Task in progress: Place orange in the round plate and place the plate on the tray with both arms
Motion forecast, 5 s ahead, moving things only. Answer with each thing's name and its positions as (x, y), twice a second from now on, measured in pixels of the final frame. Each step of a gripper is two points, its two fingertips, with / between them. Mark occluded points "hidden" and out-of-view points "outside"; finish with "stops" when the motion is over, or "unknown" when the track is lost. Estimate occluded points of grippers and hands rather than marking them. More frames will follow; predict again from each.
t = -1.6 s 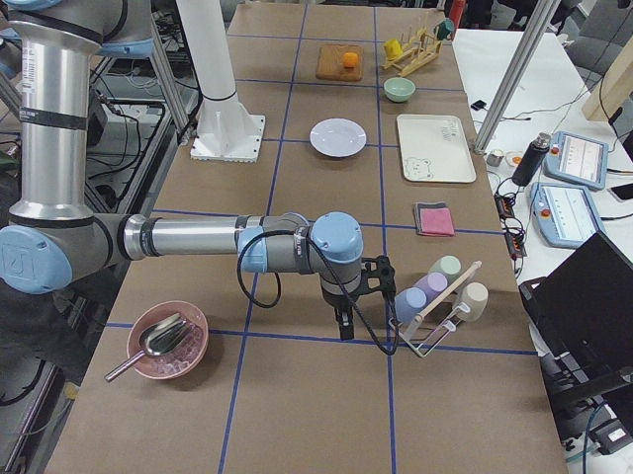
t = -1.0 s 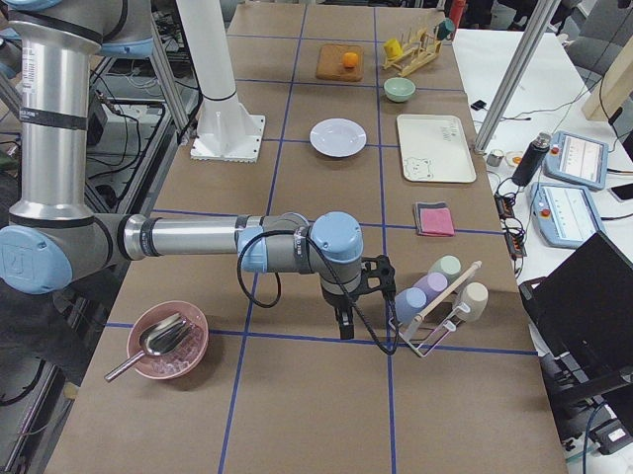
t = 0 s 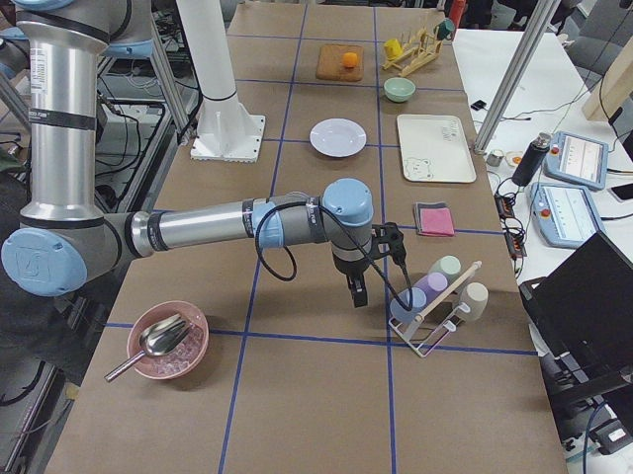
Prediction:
orange: (350, 60) (350, 60) (350, 60) (350, 60) (350, 60) (351, 59) (353, 58) (351, 71) (346, 91) (340, 112) (333, 133)
robot's left gripper: outside (357, 23)/(352, 30) (357, 47)/(353, 56) (355, 57)/(349, 65) (353, 60)/(348, 68) (354, 60)/(349, 67) (356, 59)/(351, 66) (356, 71)/(353, 78) (348, 93)/(347, 103) (340, 123)/(340, 135) (335, 131)/(334, 143)
robot's right gripper: (350, 267)/(358, 300) (353, 245)/(357, 277) (353, 242)/(357, 273) (353, 243)/(357, 274) (353, 244)/(357, 274) (353, 243)/(357, 274) (353, 243)/(357, 274) (353, 243)/(357, 274) (354, 241)/(360, 272) stops

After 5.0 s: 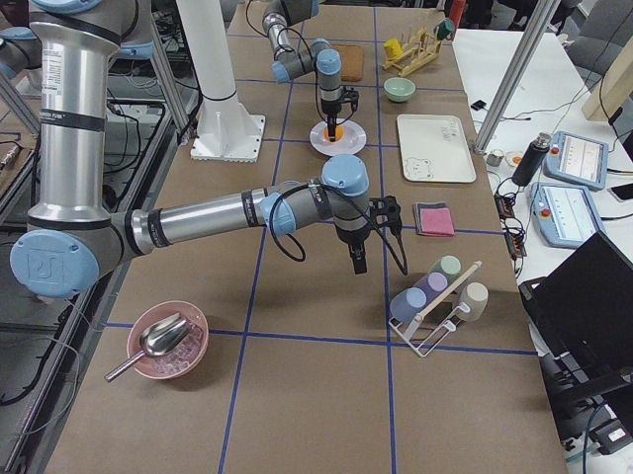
robot's left gripper: (335, 131)/(334, 143) (340, 125)/(338, 139) (361, 73)/(355, 86) (374, 4)/(364, 17) outside outside outside stops
robot's right gripper: (354, 239)/(360, 269) (354, 239)/(360, 269) (357, 231)/(358, 262) (358, 199)/(353, 230) (354, 175)/(344, 204) (346, 154)/(335, 180) (320, 150)/(309, 173) (315, 152)/(304, 171) (317, 148)/(307, 165) (319, 144)/(310, 159) (324, 143)/(317, 155)

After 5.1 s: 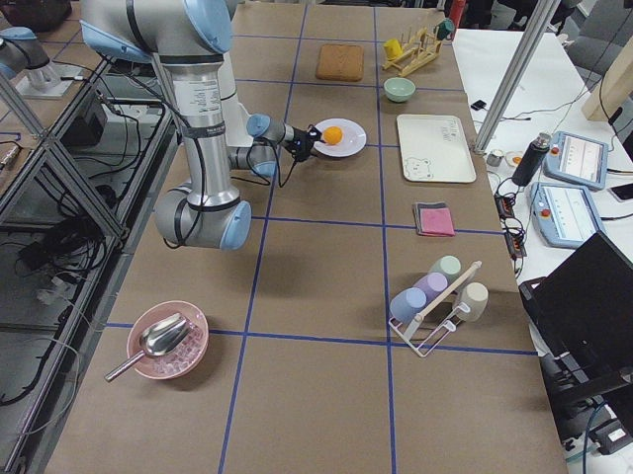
orange: (333, 135) (336, 134) (352, 126) (370, 118) (398, 124) (428, 134) (448, 141) (446, 145) (445, 147) hidden hidden
round white plate: (338, 137) (342, 136) (350, 127) (360, 117) (386, 123) (415, 132) (435, 140) (433, 145) stops
robot's right gripper: (326, 143)/(319, 154) (329, 148)/(326, 152) (337, 145)/(335, 147) (347, 128)/(347, 128) (372, 128)/(371, 128) (405, 138)/(405, 139) (423, 144)/(422, 145) (425, 144)/(417, 152) (420, 128)/(407, 147) (419, 137)/(412, 157) (424, 180)/(429, 201)

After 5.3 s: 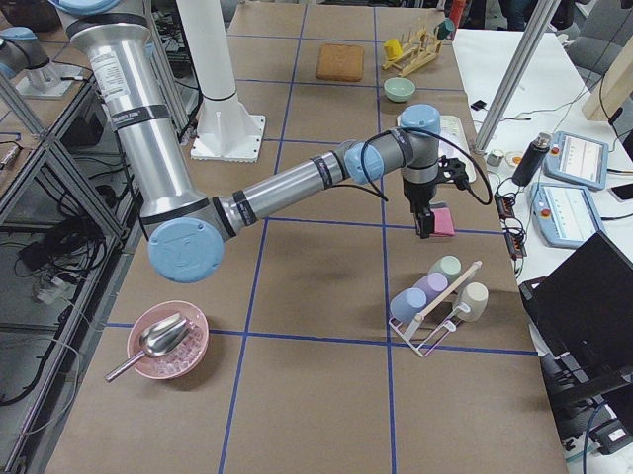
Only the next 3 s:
robot's right gripper: (414, 214)/(424, 238) (379, 269)/(388, 301) (348, 299)/(352, 334) (341, 302)/(344, 338) stops

